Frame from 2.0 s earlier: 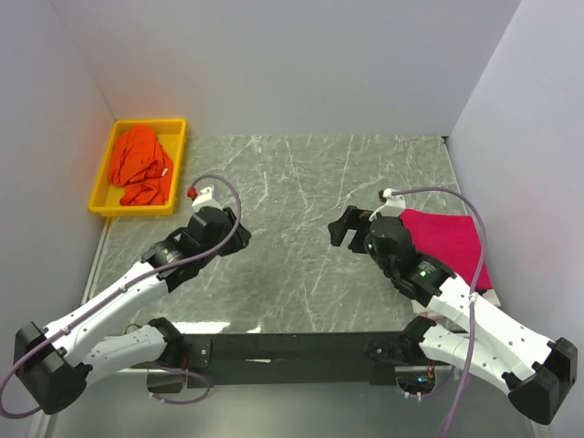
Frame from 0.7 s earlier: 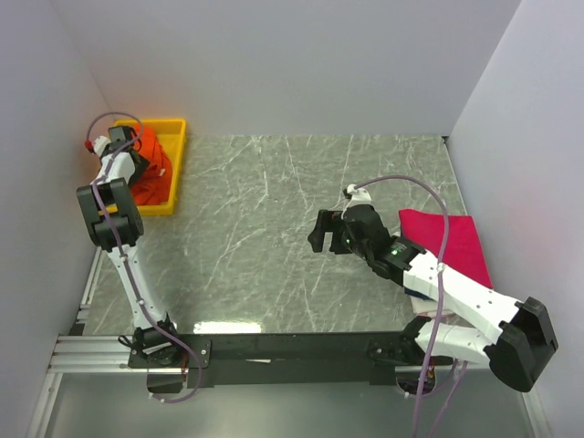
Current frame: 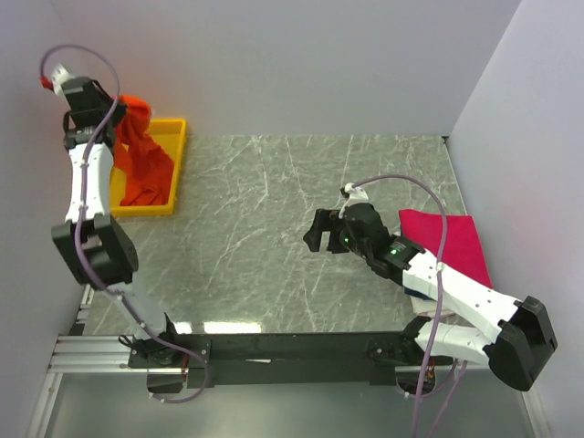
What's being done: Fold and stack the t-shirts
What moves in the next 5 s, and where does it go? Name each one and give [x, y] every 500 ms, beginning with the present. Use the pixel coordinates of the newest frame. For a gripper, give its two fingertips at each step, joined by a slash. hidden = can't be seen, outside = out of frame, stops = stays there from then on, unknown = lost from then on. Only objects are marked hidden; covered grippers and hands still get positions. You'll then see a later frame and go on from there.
orange t-shirt: [141, 157] [164, 128] [233, 187] [267, 210] [274, 212] [274, 212] [281, 216] [297, 225] stops
robot's left gripper: [121, 104]/[121, 104] [154, 61]/[154, 61] [295, 151]/[295, 151] [316, 187]/[333, 182] [232, 174]/[246, 163] [205, 200]/[219, 188] [198, 210]/[215, 196] [201, 234]/[215, 219] [214, 259]/[224, 250] [225, 241]/[225, 240] [204, 220]/[204, 220]
robot's right gripper: [306, 236]/[332, 235] [311, 221]/[337, 220] [323, 225]/[348, 225] [316, 248]/[339, 251] [285, 246]/[302, 248] [290, 249]/[299, 250] [339, 207]/[339, 207] [377, 196]/[377, 196] [374, 198]/[374, 198] [375, 199]/[375, 199] [391, 198]/[391, 198]

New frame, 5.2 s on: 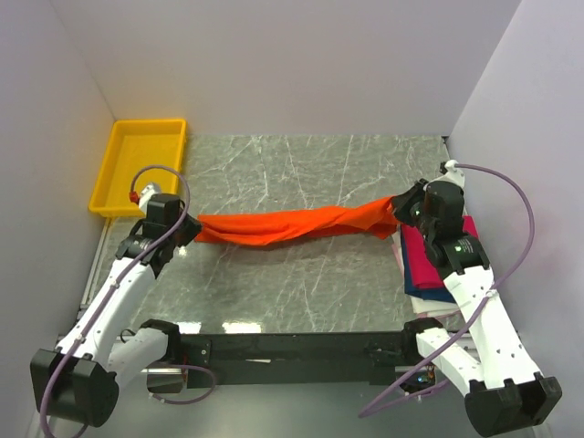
orange t-shirt: [297, 224] [285, 235] [285, 235] [289, 232] [295, 231] [291, 240] [288, 245] [288, 245] [297, 240] [296, 230] [293, 236]
robot's left gripper: [196, 227]/[199, 223] [204, 257]/[208, 252] [209, 273]/[218, 264] [213, 252]/[213, 252] [202, 227]/[202, 227] [205, 256]/[212, 250] [229, 295]/[236, 290] [230, 304]/[242, 296] [241, 295]/[241, 295] [211, 220]/[211, 220] [121, 200]/[121, 200]
robot's right gripper: [394, 199]/[394, 199] [390, 209]/[390, 209] [386, 208]/[386, 208] [386, 207]/[386, 207] [399, 193]/[399, 193] [403, 196]/[403, 196] [399, 195]/[399, 195] [397, 196]/[397, 196] [395, 196]/[395, 196] [408, 188]/[408, 188] [457, 178]/[457, 178]

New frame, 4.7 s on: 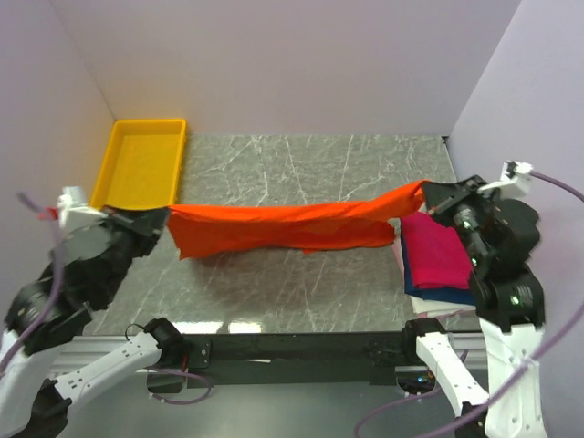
orange t-shirt: [289, 224] [296, 246] [278, 188] [278, 78] [292, 159] [288, 184] [286, 196] [286, 197] [286, 198] stops
robot's left gripper: [169, 207]/[169, 207] [132, 176]/[132, 176] [190, 83]/[190, 83] [151, 38]/[151, 38] [195, 171]/[195, 171] [185, 228]/[186, 228] [180, 254]/[186, 237] [189, 266]/[195, 253] [193, 257]/[193, 257] [178, 258]/[178, 258] [180, 238]/[180, 238]
robot's right gripper: [425, 181]/[425, 181] [447, 157]/[447, 157] [377, 90]/[377, 90] [392, 33]/[392, 33] [366, 187]/[366, 187] [367, 240]/[367, 240] [371, 252]/[371, 252] [372, 250]/[372, 250] [374, 252]/[374, 252] [367, 275]/[367, 275] [369, 237]/[369, 237]

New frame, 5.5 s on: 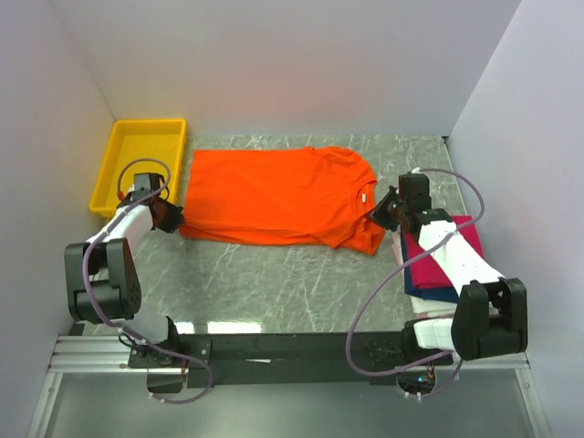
orange t-shirt: [284, 196] [284, 194] [284, 193] [283, 192] [283, 193] [283, 193] [283, 193] [283, 193] [282, 194] [279, 202] [278, 219]
robot's left gripper: [183, 221]/[183, 221] [185, 218]/[185, 218] [187, 211]/[187, 211] [188, 207]/[188, 207] [183, 210]/[193, 192] [185, 239]/[193, 224] [185, 231]/[190, 222] [187, 227]/[187, 227] [185, 227]/[185, 227] [176, 235]/[176, 235] [172, 255]/[172, 255]
robot's right gripper: [367, 215]/[367, 215] [367, 212]/[367, 212] [366, 206]/[366, 206] [366, 196]/[366, 196] [360, 188]/[374, 199] [367, 228]/[375, 234] [369, 235]/[378, 241] [364, 241]/[373, 246] [376, 230]/[376, 230] [383, 237]/[383, 237] [381, 260]/[381, 260]

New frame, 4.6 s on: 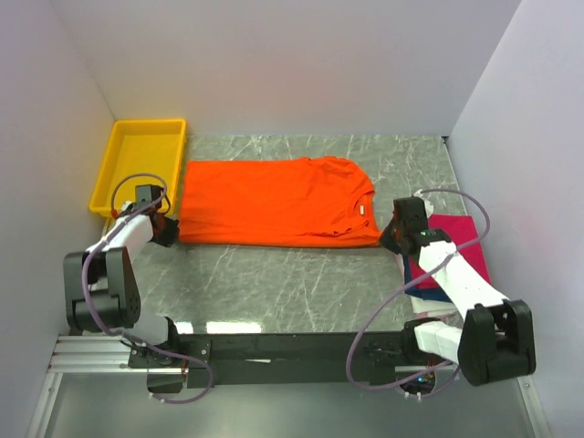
orange t-shirt: [278, 203] [278, 221] [279, 227] stops
robot's left gripper: [175, 238]/[175, 238] [172, 258]/[172, 258] [170, 261]/[180, 242] [261, 239]/[274, 234] [322, 259]/[335, 260] [324, 267]/[338, 268] [327, 268]/[335, 269] [330, 265]/[330, 265] [318, 253]/[319, 253] [316, 248]/[324, 248] [324, 271]/[334, 273]
robot's right gripper: [383, 242]/[383, 242] [381, 261]/[381, 261] [372, 260]/[386, 270] [360, 252]/[369, 257] [369, 240]/[376, 245] [365, 238]/[371, 242] [366, 237]/[366, 237] [364, 232]/[364, 233] [359, 225]/[359, 225] [353, 218]/[356, 221] [353, 215]/[357, 219]

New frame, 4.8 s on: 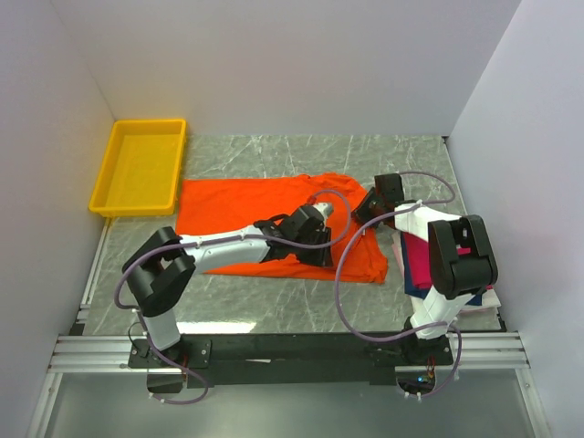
robot's left gripper: [324, 263]/[332, 265] [325, 272]/[337, 274] [329, 269]/[340, 271] [331, 264]/[337, 265] [329, 257]/[333, 258] [320, 243]/[324, 243] [315, 235]/[319, 235] [298, 233]/[302, 232] [244, 220]/[253, 214] [196, 239]/[203, 230] [193, 246]/[199, 237]
robot's right gripper: [351, 215]/[355, 218] [357, 213]/[362, 218] [360, 216]/[365, 220] [362, 217]/[367, 221] [364, 220]/[369, 224] [360, 230]/[365, 234] [341, 245]/[348, 248] [331, 231]/[338, 234] [324, 226]/[338, 231] [325, 223]/[342, 228] [328, 242]/[344, 247]

